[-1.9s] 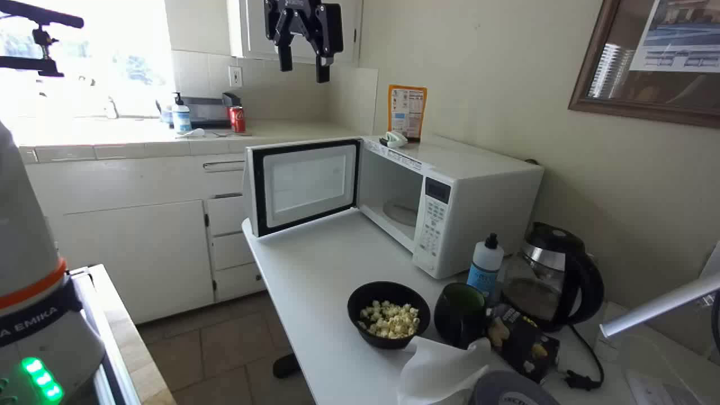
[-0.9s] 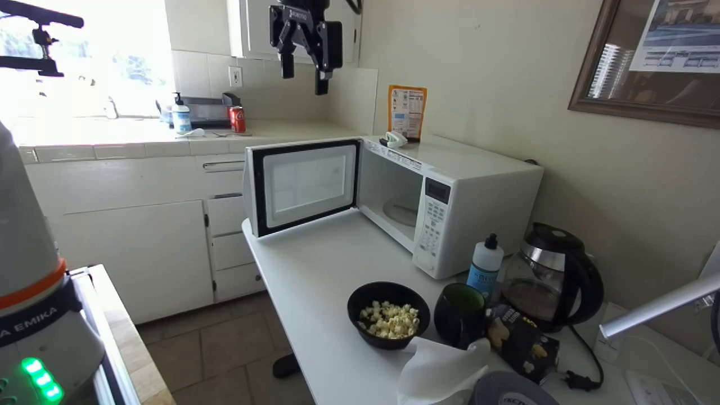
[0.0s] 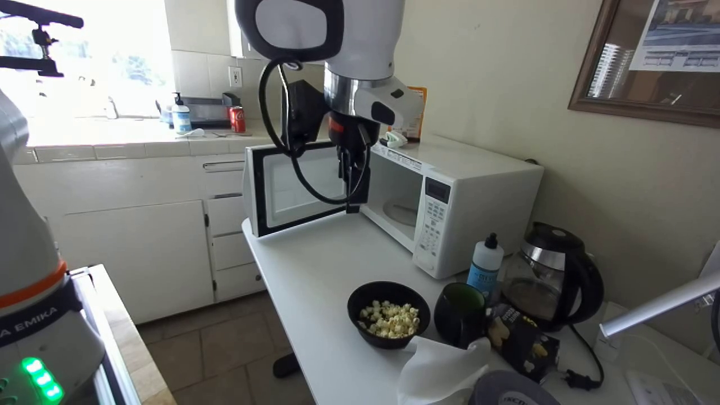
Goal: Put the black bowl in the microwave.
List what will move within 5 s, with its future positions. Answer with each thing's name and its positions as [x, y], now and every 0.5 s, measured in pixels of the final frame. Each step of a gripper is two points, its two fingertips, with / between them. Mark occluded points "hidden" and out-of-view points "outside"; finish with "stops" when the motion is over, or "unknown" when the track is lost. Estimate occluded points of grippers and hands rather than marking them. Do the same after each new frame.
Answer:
black bowl of popcorn: [388, 315] [388, 315] [388, 315] [388, 315] [388, 315] [388, 315] [389, 315] [390, 313] [390, 310] [391, 303] [377, 290]
gripper: [352, 211]/[344, 179] [354, 213]/[346, 181] [368, 254]/[364, 220] [361, 305]/[363, 269] [371, 339]/[375, 301] [384, 348]/[386, 310] [385, 354]/[388, 319] [393, 346]/[394, 326] [394, 338]/[395, 326] [391, 331]/[391, 326] [388, 302]/[388, 299]

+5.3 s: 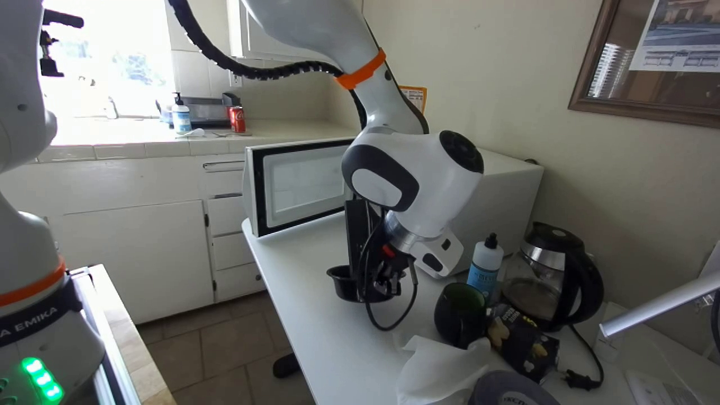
black bowl of popcorn: [362, 282] [362, 252] [361, 222] [362, 198] [366, 198] [370, 194] [385, 190] [402, 197] [401, 206] stops
gripper: [373, 288]/[372, 285] [344, 254]/[344, 251] [352, 214]/[352, 212] [347, 202]/[347, 200] [351, 204]/[352, 202] [352, 199]/[353, 197] [365, 190]/[367, 189] [395, 201]/[396, 199] [378, 212]/[379, 210] [379, 203]/[380, 201] [387, 201]/[388, 199]

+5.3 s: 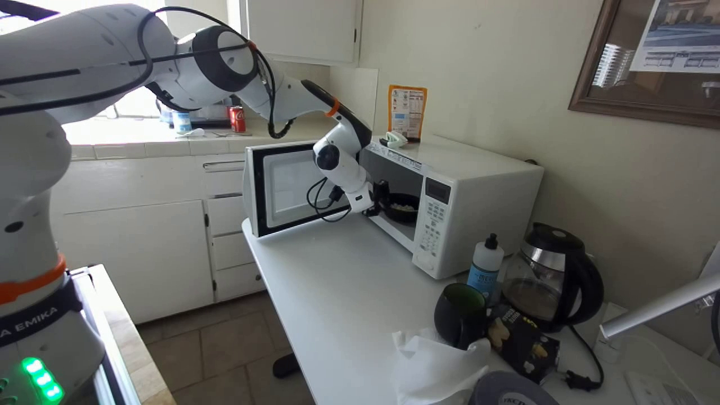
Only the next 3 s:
gripper: [384, 210]/[388, 205] [379, 218]/[388, 200] [380, 211]/[389, 188] [375, 223]/[377, 197] [359, 223]/[357, 194] stops

